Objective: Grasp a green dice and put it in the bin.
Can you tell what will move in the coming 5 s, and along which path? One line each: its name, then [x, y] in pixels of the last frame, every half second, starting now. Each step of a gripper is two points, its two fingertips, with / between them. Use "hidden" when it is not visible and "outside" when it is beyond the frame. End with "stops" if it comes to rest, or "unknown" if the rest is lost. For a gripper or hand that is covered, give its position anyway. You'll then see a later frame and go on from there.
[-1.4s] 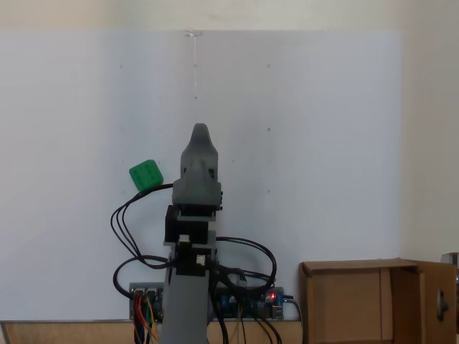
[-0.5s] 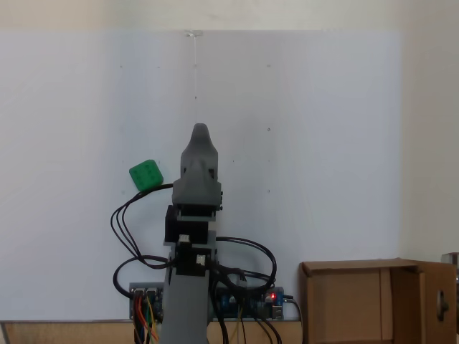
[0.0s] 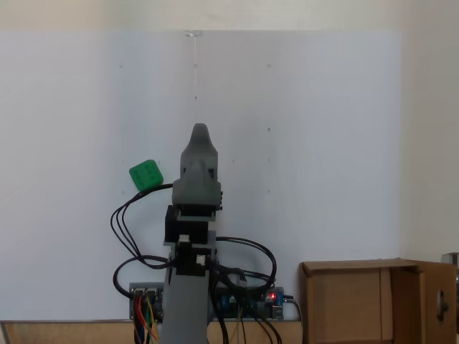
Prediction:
gripper: [197, 165]/[199, 139] [208, 145]/[208, 131] [218, 122]/[217, 116] [214, 114]/[215, 101] [181, 79]/[183, 91] [186, 108]/[187, 145] [160, 135]/[169, 177] [136, 148]/[154, 188] [139, 146]/[155, 186] [141, 148]/[157, 188] [148, 162]/[163, 200]

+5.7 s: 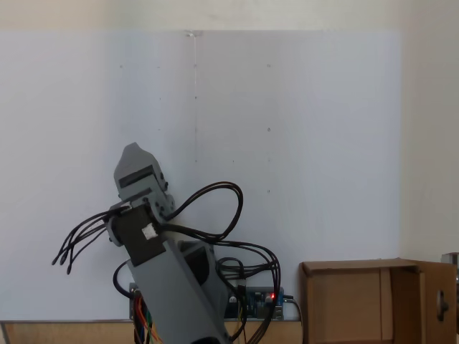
gripper: [129, 146]/[147, 181] [134, 158]/[153, 192] [130, 144]/[145, 180] [130, 149]/[145, 184] [128, 152]/[143, 185] [131, 153]/[146, 186] [129, 152]/[143, 186] [134, 156]/[146, 190] [137, 157]/[148, 191] [140, 160]/[149, 189] [142, 167]/[148, 185]

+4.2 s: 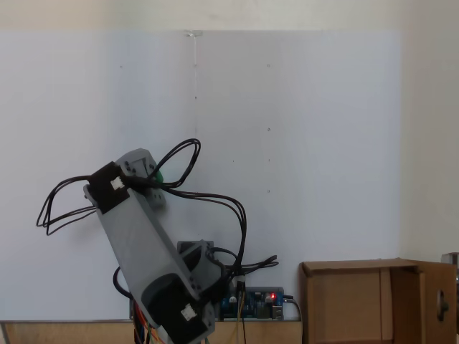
green dice: [146, 176] hidden hidden hidden hidden [340, 295] [357, 311] [367, 312] [371, 315] stops
gripper: [138, 158]/[149, 191] [139, 159]/[148, 186] [143, 168]/[148, 185] [159, 113]/[158, 134] [297, 155]/[282, 171] [367, 302]/[343, 304] [393, 324]/[371, 322] [421, 315]/[373, 314] [436, 171]/[394, 191] [224, 45]/[231, 82] [176, 82]/[191, 111]

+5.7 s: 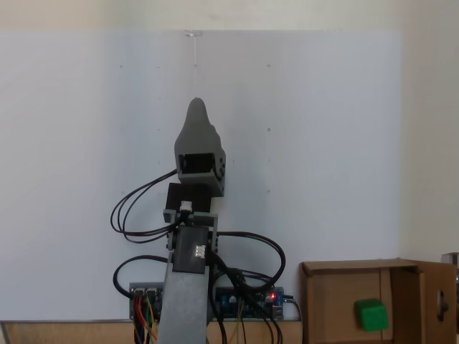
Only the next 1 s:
gripper: [196, 95]/[206, 118] [195, 95]/[206, 108] [192, 107]/[205, 107]

